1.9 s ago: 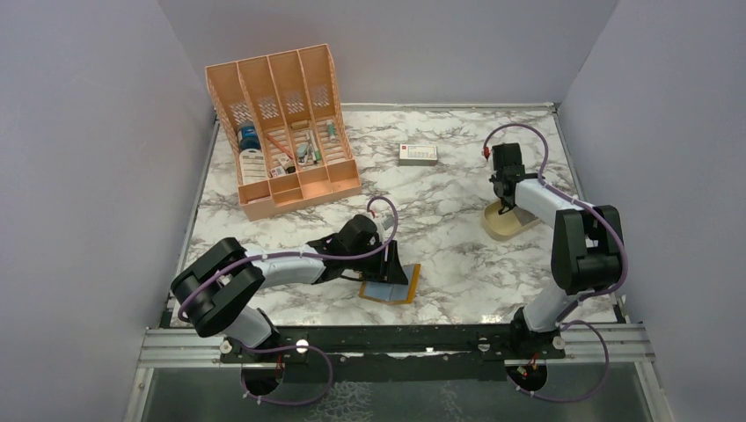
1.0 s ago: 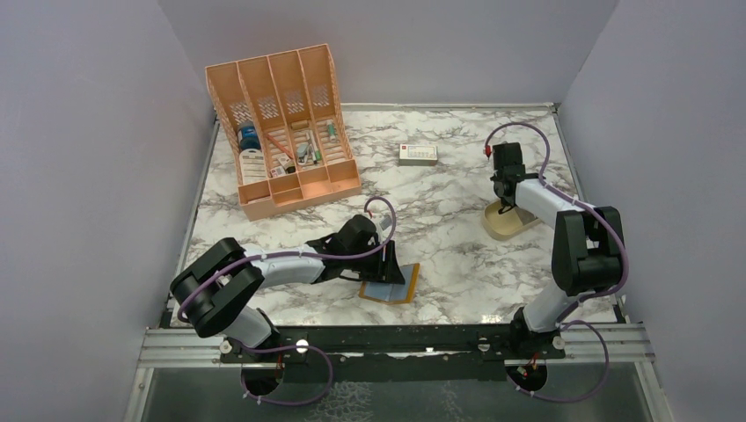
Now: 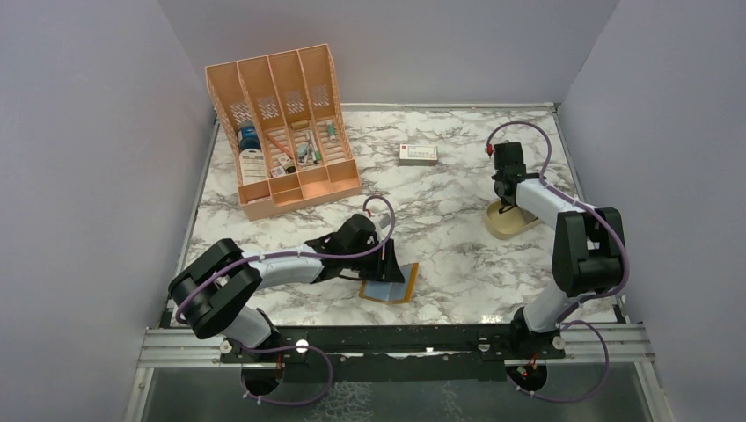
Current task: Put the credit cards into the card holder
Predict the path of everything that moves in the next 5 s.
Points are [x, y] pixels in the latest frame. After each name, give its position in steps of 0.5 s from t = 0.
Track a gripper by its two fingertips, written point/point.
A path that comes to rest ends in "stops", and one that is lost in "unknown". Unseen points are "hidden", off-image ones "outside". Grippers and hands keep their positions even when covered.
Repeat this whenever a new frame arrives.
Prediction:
pale grey credit card: hidden hidden [525, 207] [484, 200] [444, 233] [416, 268] [417, 285] [411, 282] stops
robot's left gripper: [391, 279]/[404, 280] [391, 279]/[404, 279] [391, 278]/[403, 279] [392, 278]/[400, 279] [396, 277]/[400, 277] [397, 278]/[400, 278] [374, 275]/[379, 275] [361, 285]/[366, 285] [363, 289]/[365, 289] stops
robot's right gripper: [526, 197]/[530, 195] [527, 193]/[529, 192] [512, 186]/[514, 185] [490, 176]/[491, 176] [451, 225]/[452, 225] [420, 253]/[420, 254] [426, 271]/[427, 272] [414, 268]/[415, 269] stops

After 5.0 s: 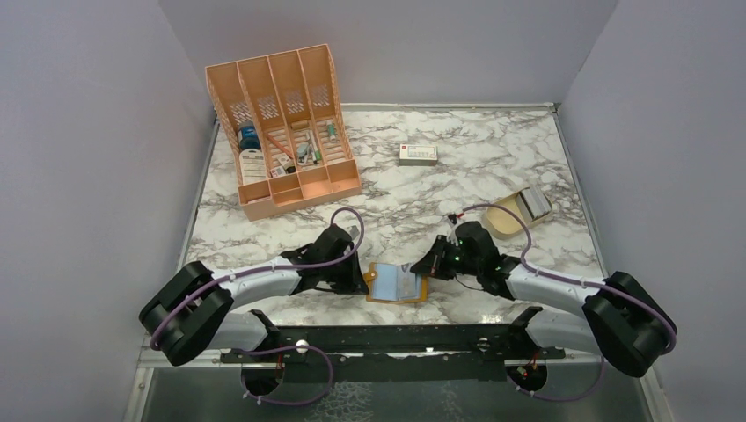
pale grey credit card: [408, 282] [406, 282] [406, 282] [403, 282] [400, 282] [398, 282] [395, 282] [389, 282] [386, 280] stops
robot's left gripper: [368, 291]/[369, 291] [369, 291]/[370, 291] [369, 291]/[370, 291] [370, 292]/[371, 292] [371, 292]/[372, 292] [373, 291]/[373, 291] [373, 291]/[374, 291] [372, 293]/[373, 292] [367, 285]/[377, 284] [378, 271]/[388, 270] [395, 269]/[404, 268]
robot's right gripper: [412, 269]/[413, 269] [411, 271]/[412, 272] [411, 270]/[412, 271] [410, 268]/[411, 268] [405, 271]/[406, 271] [397, 264]/[415, 269] [395, 277]/[409, 281] [387, 277]/[396, 278] [385, 261]/[400, 260] [426, 211]/[444, 210] [493, 191]/[513, 189]

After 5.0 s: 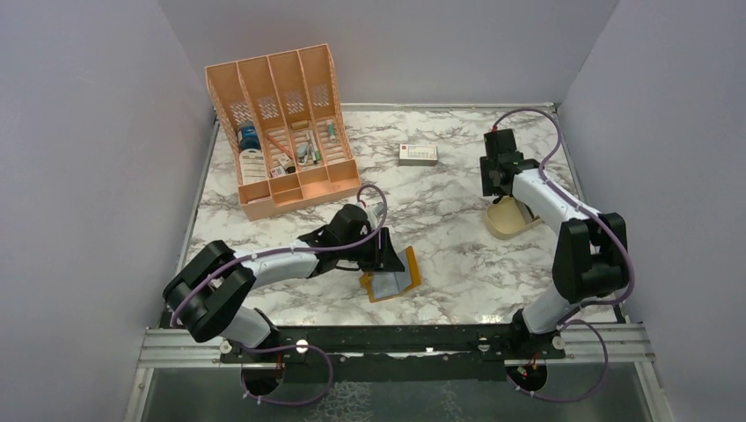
robot's left gripper: [395, 269]/[404, 268] [405, 270]/[414, 270] [408, 279]/[417, 279] [410, 275]/[418, 276] [409, 275]/[417, 276] [406, 276]/[415, 277] [406, 276]/[415, 277] [404, 271]/[413, 272] stops
robot's right gripper: [494, 191]/[514, 189] [514, 197]/[534, 192] [520, 197]/[539, 191] [524, 200]/[539, 195] [527, 199]/[536, 196] [529, 198]/[535, 196] [531, 195]/[534, 194] [523, 184]/[525, 184] [523, 188]/[524, 188] [523, 201]/[524, 201] [529, 198]/[530, 198]

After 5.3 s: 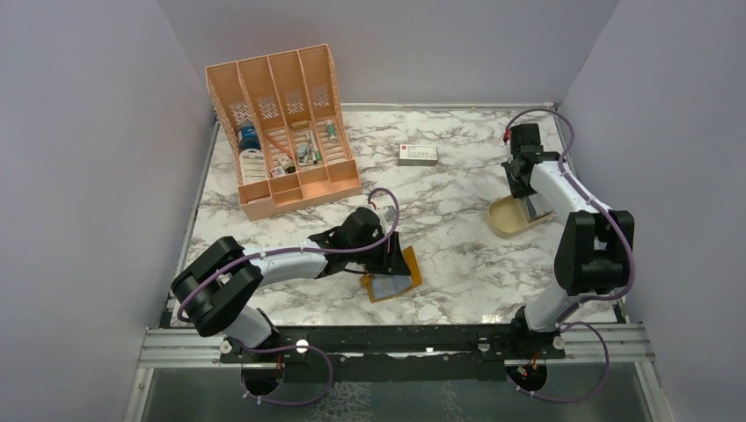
grey credit card with black stripe: [527, 205] [507, 181] [462, 196] [428, 235] [401, 266] [395, 275] stops
robot's left gripper: [399, 272]/[410, 272] [398, 268]/[409, 268] [394, 259]/[405, 258] [395, 258]/[397, 258] [397, 261]/[398, 261] [382, 242]/[385, 241] [378, 260]/[386, 258] [382, 265]/[390, 263] [388, 267]/[395, 264] stops
robot's right gripper: [525, 195]/[527, 195] [509, 171]/[510, 171] [469, 188]/[471, 189] [438, 226]/[439, 226] [410, 255]/[411, 255] [402, 264]/[403, 264] [405, 263]/[406, 263] [406, 263]/[407, 263] [404, 260]/[404, 260] [404, 261]/[406, 261] [410, 257]/[416, 257]

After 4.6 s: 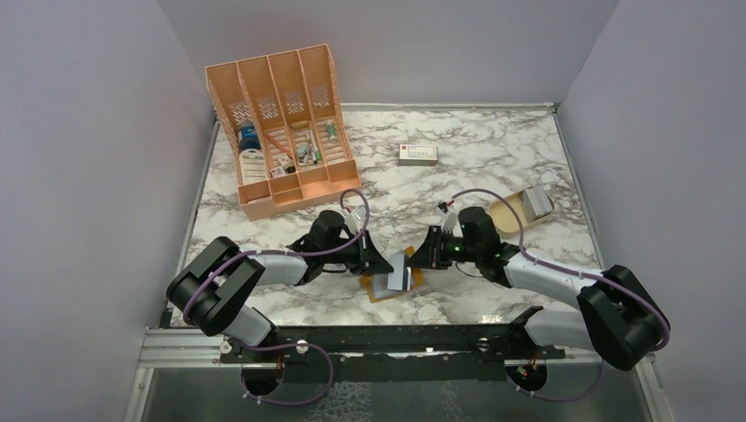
robot's right gripper: [406, 263]/[409, 263] [410, 257]/[415, 257] [410, 265]/[415, 266] [417, 273]/[421, 273] [418, 273]/[422, 273] [419, 273]/[422, 273] [419, 273]/[422, 273] [419, 273]/[422, 273] [421, 273]/[424, 273] [422, 272]/[425, 272] [427, 270]/[434, 271]

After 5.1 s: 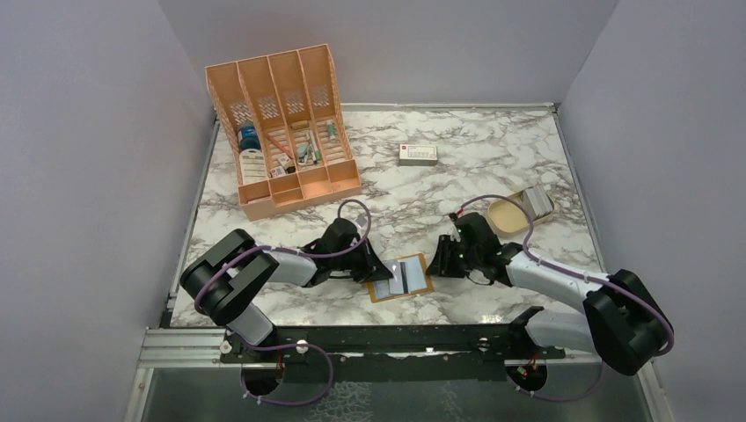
orange card holder with clear sleeves: [400, 277] [397, 277] [394, 276] [391, 276] stops
pale grey credit card: [386, 281] [384, 279] [380, 276] [377, 275] stops
robot's left gripper: [391, 274]/[391, 274] [391, 271]/[391, 271] [393, 273]/[394, 273] [386, 270]/[396, 267] [388, 270]/[399, 267] [393, 270]/[403, 267] [390, 267]/[402, 264] [380, 262]/[393, 260] [375, 262]/[391, 259] [365, 262]/[381, 261] [366, 264]/[382, 262]
robot's right gripper: [427, 272]/[434, 273] [425, 276]/[428, 277] [422, 278]/[425, 279] [424, 278]/[427, 279] [418, 276]/[420, 277] [413, 276]/[416, 277] [415, 271]/[420, 272] [407, 261]/[412, 262] [403, 272]/[408, 272] stops

